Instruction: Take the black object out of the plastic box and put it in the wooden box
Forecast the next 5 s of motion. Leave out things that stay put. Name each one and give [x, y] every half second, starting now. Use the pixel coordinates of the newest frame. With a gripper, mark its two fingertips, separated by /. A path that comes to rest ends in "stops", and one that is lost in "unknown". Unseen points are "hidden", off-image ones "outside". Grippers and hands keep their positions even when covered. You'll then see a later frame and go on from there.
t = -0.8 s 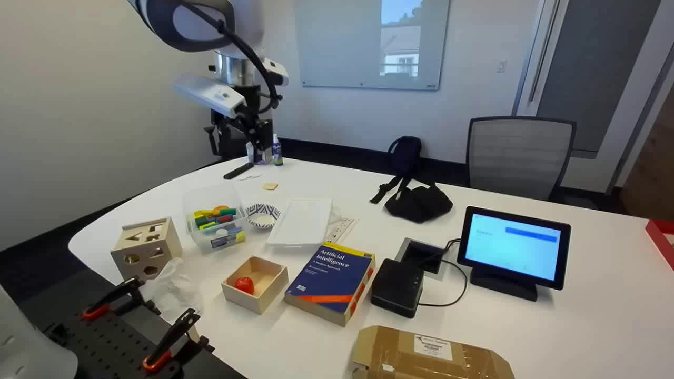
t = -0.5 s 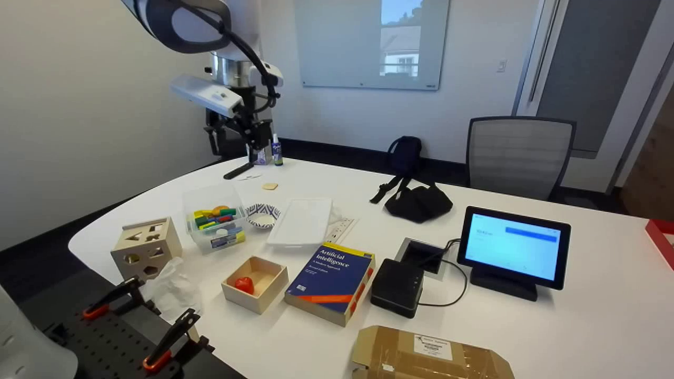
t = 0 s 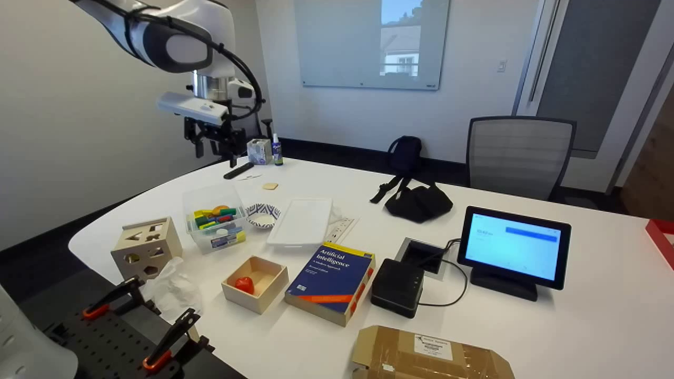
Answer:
small black object: [222, 220] [222, 220] [222, 220] [222, 220] [222, 220] [222, 220] [222, 220] [226, 210] [230, 201] [245, 194] [253, 213]
gripper: [233, 166]/[202, 157] [224, 185]/[195, 179] [217, 191]/[190, 187] [226, 203]/[200, 204] [229, 210]/[205, 214] [233, 214]/[210, 220] [230, 221]/[217, 225] [228, 220]/[222, 222] [233, 200]/[227, 202] [244, 182]/[237, 184] [265, 208]/[258, 210]

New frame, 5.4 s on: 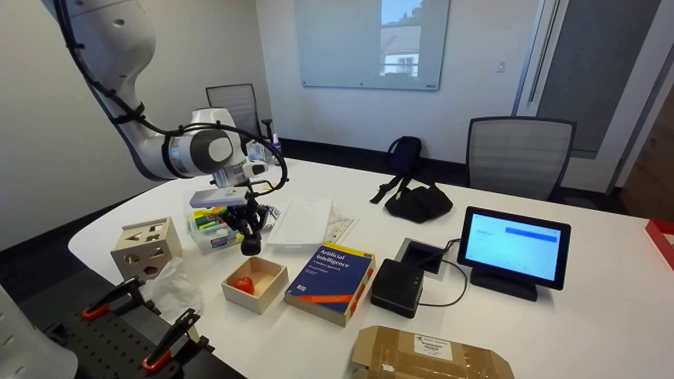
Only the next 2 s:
small black object: [251, 245] [253, 256] [256, 267] [259, 274] [263, 277]
gripper: [259, 239]/[251, 240] [255, 259]/[246, 259] [259, 265]/[252, 265] [270, 264]/[263, 265] [275, 267]/[257, 269]

